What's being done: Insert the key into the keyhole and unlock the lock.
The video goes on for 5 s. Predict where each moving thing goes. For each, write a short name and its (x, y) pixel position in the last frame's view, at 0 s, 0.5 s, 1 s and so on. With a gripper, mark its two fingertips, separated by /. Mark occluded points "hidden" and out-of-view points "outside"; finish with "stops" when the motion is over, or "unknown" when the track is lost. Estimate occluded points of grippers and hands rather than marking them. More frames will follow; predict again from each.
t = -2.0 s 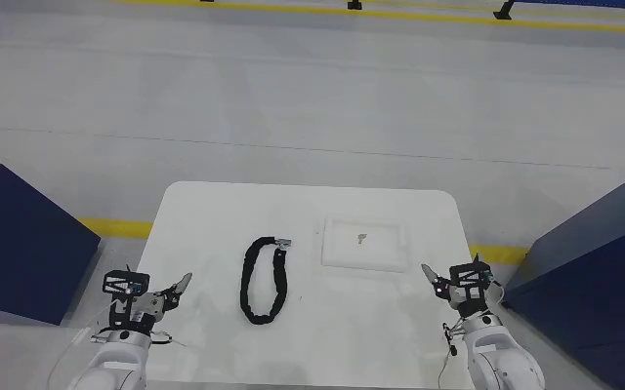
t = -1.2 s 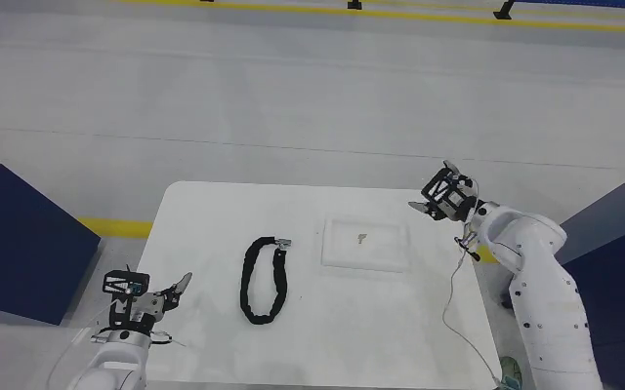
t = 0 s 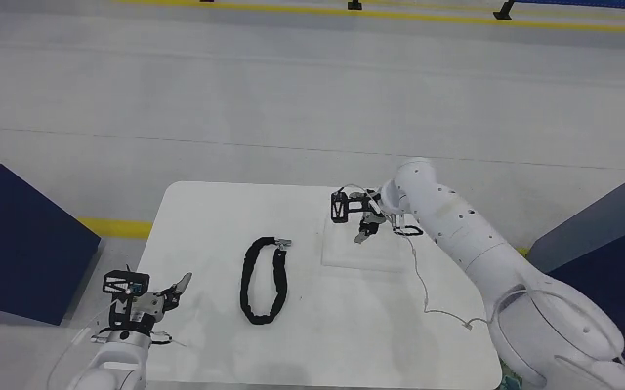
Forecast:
small silver key: (361, 238) (361, 238) (361, 238) (361, 238) (360, 235) (359, 221) (370, 207) (384, 215) (420, 245) (438, 274) (438, 274)
shallow white tray: (364, 244) (364, 244) (364, 244) (364, 244) (364, 242) (359, 231) stops
robot's left gripper: (128, 267)/(192, 275) (128, 267)/(192, 275) (128, 267)/(192, 275) (128, 267)/(192, 275) (128, 267)/(192, 275) (128, 267)/(192, 275) (128, 267)/(192, 275) (128, 267)/(192, 275) (128, 267)/(192, 275) (128, 267)/(192, 275) (113, 259)/(181, 266)
robot's right gripper: (356, 244)/(355, 196) (361, 263)/(361, 218) (354, 257)/(356, 227) (357, 249)/(359, 230) (359, 239)/(359, 238) (356, 222)/(356, 221) (370, 203)/(371, 203) (390, 208)/(390, 208) (436, 236)/(436, 236) (450, 262)/(449, 262) (449, 262)/(449, 262)

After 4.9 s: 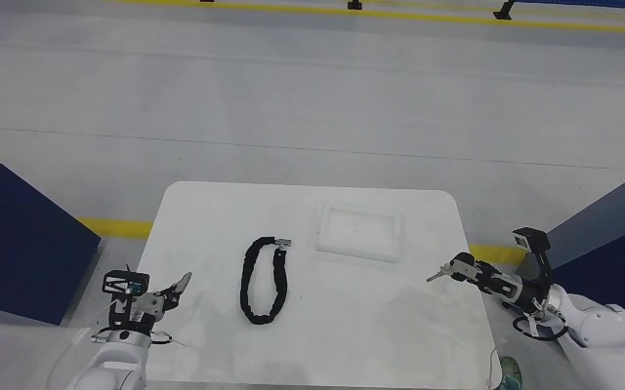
black chain lock with silver cylinder: (265, 278) (265, 278) (265, 278) (265, 278) (265, 278) (265, 278) (265, 278) (265, 278) (265, 277) (264, 266) (254, 267)
robot's left gripper: (127, 266)/(191, 274) (167, 212)/(220, 242) (247, 200)/(277, 243) (256, 213)/(277, 256) (256, 221)/(276, 261) (261, 229)/(272, 250) (257, 233)/(268, 251) (256, 234)/(266, 248) (256, 240)/(264, 250) (259, 229)/(260, 229) (252, 197)/(253, 198)

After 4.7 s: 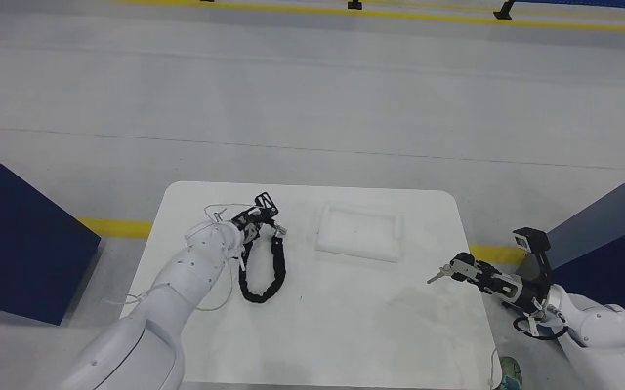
small silver key: (439, 275) (439, 275) (439, 275) (439, 275) (439, 275) (439, 275) (439, 275) (439, 275) (439, 275) (429, 281) (416, 284)
black chain lock with silver cylinder: (263, 259) (248, 272) (233, 284) (223, 294) (227, 290) (240, 289) (256, 297) (266, 288) (269, 287) stops
robot's left gripper: (259, 218)/(260, 219) (248, 189)/(249, 190) (230, 196)/(231, 197) (206, 243)/(208, 244) (215, 251)/(217, 253) (223, 267)/(224, 268) (237, 269)/(238, 270) (247, 260)/(248, 261) (253, 259)/(254, 260) stops
robot's right gripper: (449, 262)/(449, 262) (449, 262)/(449, 262) (449, 262)/(449, 262) (449, 262)/(449, 262) (449, 262)/(449, 262) (449, 262)/(449, 262) (449, 262)/(449, 262) (449, 262)/(449, 262) (449, 262)/(449, 262) (437, 266)/(437, 266) (427, 271)/(427, 271)

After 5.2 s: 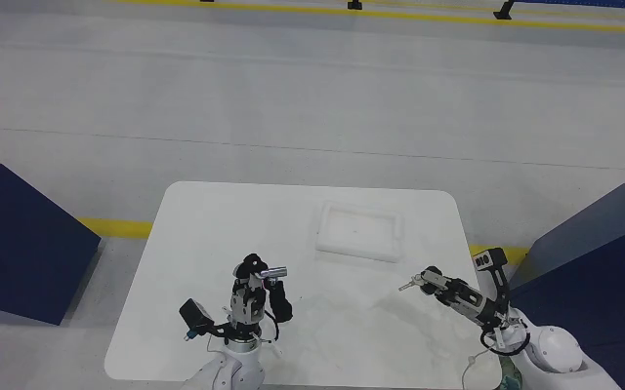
small silver key: (412, 283) (404, 283) (373, 290) (368, 289) (364, 289) (364, 289) (364, 289) (362, 290) (354, 293) (347, 291) (344, 290)
black chain lock with silver cylinder: (270, 287) (270, 287) (270, 287) (270, 287) (277, 290) (292, 296) (308, 302) stops
robot's left gripper: (253, 259)/(254, 260) (253, 259)/(254, 260) (253, 259)/(254, 260) (253, 259)/(254, 260) (261, 271)/(262, 272) (287, 285)/(288, 286) (292, 278)/(293, 278) stops
robot's right gripper: (421, 272)/(420, 272) (413, 272)/(413, 272) (385, 281)/(385, 281) (377, 281)/(376, 281) (377, 281)/(376, 281) (377, 281)/(376, 281) (377, 281)/(376, 281) (379, 280)/(378, 280) (367, 287)/(366, 287) (361, 283)/(361, 283) (358, 283)/(358, 283)

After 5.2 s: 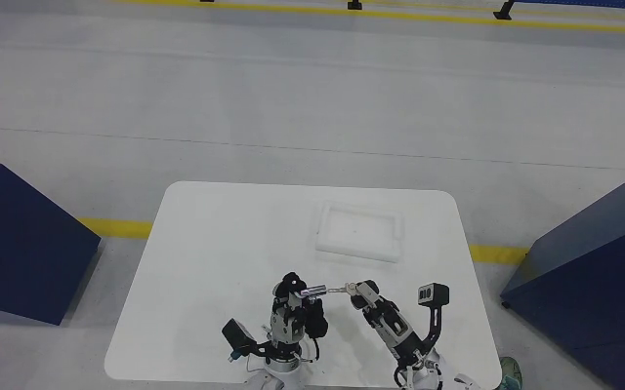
small silver key: (343, 290) (342, 289) (342, 289) (340, 290) (338, 292) (337, 295) (335, 296) (338, 296) (342, 299) stops
robot's left gripper: (292, 278)/(293, 278) (292, 278)/(293, 278) (292, 278)/(293, 278) (292, 278)/(293, 278) (292, 278)/(293, 278) (292, 278)/(293, 278) (292, 278)/(293, 278) (298, 277)/(299, 277) (305, 280)/(306, 281) stops
robot's right gripper: (357, 282)/(357, 282) (356, 282)/(356, 282) (355, 282)/(355, 282) (354, 284)/(354, 284) (352, 284)/(352, 284) (347, 291)/(347, 291) (346, 292)/(346, 292) (349, 292)/(349, 292) (352, 296)/(352, 296) stops

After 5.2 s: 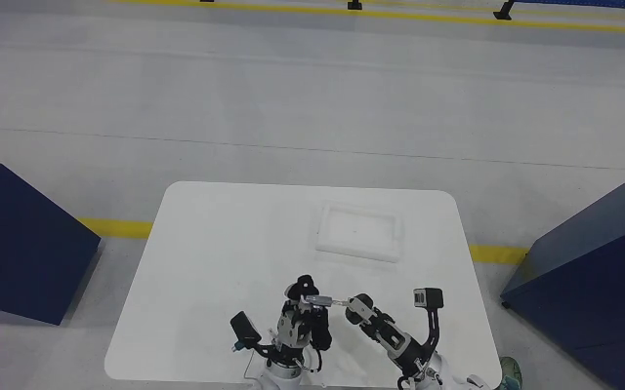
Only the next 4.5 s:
robot's right gripper: (350, 299)/(349, 299) (348, 301)/(347, 301) (344, 304)/(344, 304) (343, 305)/(343, 305) (342, 306)/(342, 306) (349, 304)/(342, 305) (374, 301)/(358, 302) (364, 297)/(358, 297) (360, 302)/(356, 302) (354, 306)/(352, 306)

